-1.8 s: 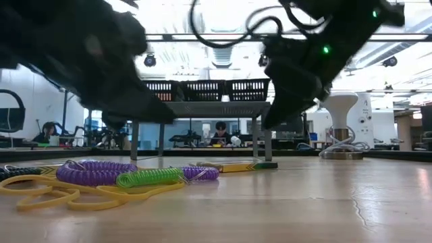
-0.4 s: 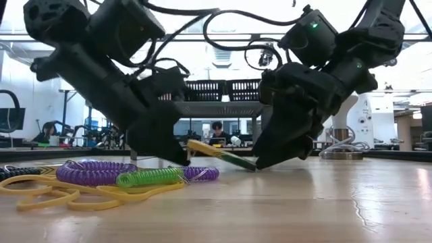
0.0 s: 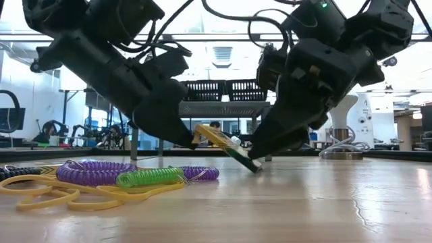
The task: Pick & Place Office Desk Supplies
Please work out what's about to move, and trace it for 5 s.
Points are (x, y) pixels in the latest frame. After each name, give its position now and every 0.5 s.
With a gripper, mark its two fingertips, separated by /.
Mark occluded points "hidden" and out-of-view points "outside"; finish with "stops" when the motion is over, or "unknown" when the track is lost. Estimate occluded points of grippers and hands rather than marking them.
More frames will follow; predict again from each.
yellow and green crayon box: (227, 148) (236, 135) (237, 135) (237, 135) (230, 138) (223, 163) (223, 163) (224, 163) (216, 76) (186, 75) (157, 74)
purple coil keychain: (194, 173) (194, 173) (194, 173) (194, 173) (194, 173) (194, 173) (194, 173) (225, 167) (223, 171) stops
robot's left gripper: (195, 145)/(195, 145) (217, 125)/(217, 125) (216, 130)/(217, 131) (227, 125)/(240, 120) (225, 122)/(240, 121) (218, 128)/(218, 128) (231, 148)/(236, 153) (239, 154)/(245, 158) (209, 36)/(209, 36) (155, 5)/(155, 5) (157, 55)/(157, 55)
robot's right gripper: (253, 145)/(250, 158) (239, 145)/(238, 154) (238, 144)/(236, 152) (238, 145)/(237, 152) (239, 145)/(237, 152) (246, 154)/(244, 160) (276, 121)/(277, 123) (284, 122)/(286, 119) (296, 115)/(295, 116) (290, 114)/(291, 114) (287, 116)/(287, 115)

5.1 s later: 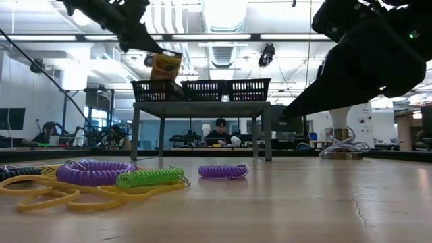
yellow and green crayon box: (164, 73) (170, 81) (177, 84) (176, 92) (176, 92) (176, 92) (176, 92) (171, 93) (166, 93) stops
black plastic basket: (157, 90) (163, 91) (175, 92) (175, 92) (175, 92) (175, 92) (175, 92) (170, 92) (165, 92) stops
black plastic basket: (203, 90) (205, 90) (220, 91) (220, 91) (220, 91) (220, 91) (220, 91) (214, 91) (209, 90) stops
black plastic basket: (248, 90) (249, 90) (264, 90) (264, 90) (264, 90) (264, 90) (264, 90) (258, 90) (252, 89) stops
robot's left gripper: (160, 53)/(160, 53) (166, 64)/(166, 63) (170, 69)/(171, 69) (165, 58)/(169, 61) (163, 33)/(163, 31) (122, 32)/(120, 31) (125, 32)/(124, 31) (125, 32)/(124, 31) (125, 32)/(124, 31) (128, 25)/(127, 24) (140, 71)/(139, 69)
robot's right gripper: (287, 116)/(287, 114) (286, 115)/(287, 114) (286, 115)/(287, 114) (286, 116)/(287, 115) (292, 88)/(294, 89) (307, 87)/(311, 87) (283, 99)/(284, 99) (274, 92)/(275, 92) (268, 93)/(269, 93) (281, 65)/(282, 65) (301, 57)/(300, 58)

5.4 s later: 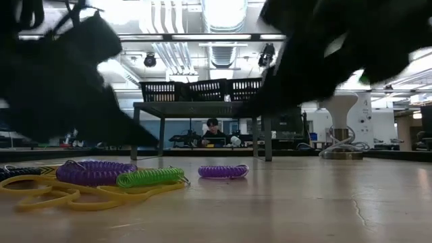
purple coil keychain: (223, 171) (225, 171) (226, 171) (225, 165) (225, 118) (233, 67) (244, 92) stops
yellow rubber band: (125, 170) (125, 170) (125, 170) (125, 170) (125, 170) (125, 170) (125, 170) (125, 170) (125, 170) (125, 170) (135, 154)
robot's left gripper: (156, 142)/(158, 143) (158, 139)/(160, 141) (156, 141)/(158, 144) (156, 142)/(157, 145) (156, 142)/(158, 144) (156, 142)/(157, 145) (155, 144)/(156, 147) (123, 92)/(122, 91) (91, 150)/(89, 149) (87, 158)/(85, 159) (90, 139)/(90, 138)
robot's right gripper: (237, 117)/(234, 119) (222, 173)/(222, 171) (224, 158)/(223, 156) (226, 179)/(225, 174) (220, 64)/(220, 64) (241, 68)/(242, 68) (235, 55)/(240, 57) (213, 48)/(213, 55) (129, 132)/(142, 134) (109, 167)/(118, 161) (130, 184)/(131, 183)

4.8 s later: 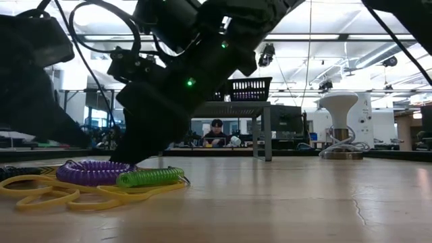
yellow rubber band: (125, 170) (151, 130) (177, 89) (200, 64) (211, 67) (216, 82) hidden hidden hidden hidden hidden
robot's left gripper: (90, 143)/(89, 142) (90, 139)/(91, 138) (91, 139)/(91, 138) (92, 137)/(92, 136) (92, 138)/(92, 136) (92, 138)/(92, 136) (92, 138)/(93, 136) (92, 137)/(93, 136) (93, 137)/(93, 136) (93, 137)/(93, 136) (100, 127)/(100, 126)
robot's right gripper: (112, 183)/(116, 179) (159, 150)/(159, 150) (176, 77)/(176, 77) (185, 15)/(185, 15) (208, 50)/(208, 50) (213, 65)/(216, 65) (224, 82)/(227, 83) (222, 83)/(225, 83) (222, 86)/(225, 86) (212, 34)/(213, 34) (248, 54)/(249, 56)

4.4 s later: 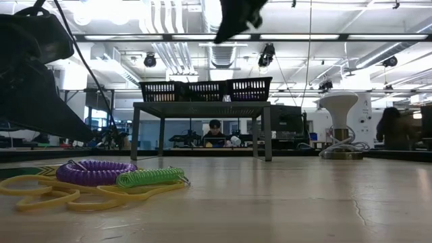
black coil keychain: hidden hidden hidden hidden (113, 115) (167, 55) (183, 135) (188, 142) (244, 128) (245, 113) (246, 98)
robot's left gripper: (93, 137)/(93, 136) (95, 134)/(94, 133) (81, 140)/(72, 140) (88, 164)/(62, 174) (89, 155)/(87, 156) (161, 33)/(160, 32) (177, 129)/(177, 128) (180, 127)/(179, 126) (213, 60)/(208, 33) (160, 135)/(153, 122) (151, 141)/(153, 141)
robot's right gripper: (216, 45)/(217, 45) (238, 47)/(238, 49) (258, 105)/(259, 105) (255, 102)/(256, 103) (254, 103)/(254, 104) (255, 103)/(255, 104) (233, 75)/(230, 80) (189, 148)/(192, 136) (245, 143)/(244, 141) (234, 44)/(234, 45) (241, 70)/(242, 70)

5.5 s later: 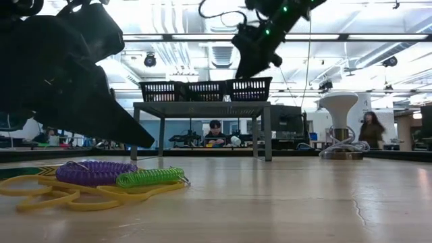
purple coil keychain: (96, 173) (96, 173) (96, 173) (96, 173) (108, 165) (129, 158) (132, 167) stops
yellow rubber band: (91, 184) (91, 184) (91, 184) (91, 184) (105, 170) (143, 104) (169, 35) hidden hidden hidden hidden
yellow rubber band: (39, 192) (39, 192) (39, 192) (39, 192) (54, 190) (82, 186) (91, 184) stops
robot's left gripper: (150, 143)/(151, 143) (126, 111)/(125, 106) (104, 118)/(104, 113) (98, 139)/(101, 134) (97, 139)/(101, 135) (97, 139)/(101, 135) (98, 139)/(101, 134) (98, 139)/(101, 134) (98, 138)/(102, 134) (99, 138)/(102, 133) (114, 111)/(113, 102)
robot's right gripper: (236, 79)/(242, 81) (221, 42)/(225, 47) (217, 68)/(217, 77) (144, 152)/(147, 149) (134, 174)/(134, 172) (163, 51)/(163, 51) outside (214, 33)/(214, 33) (211, 53)/(213, 53) (199, 35)/(200, 37) (200, 37)/(199, 45)

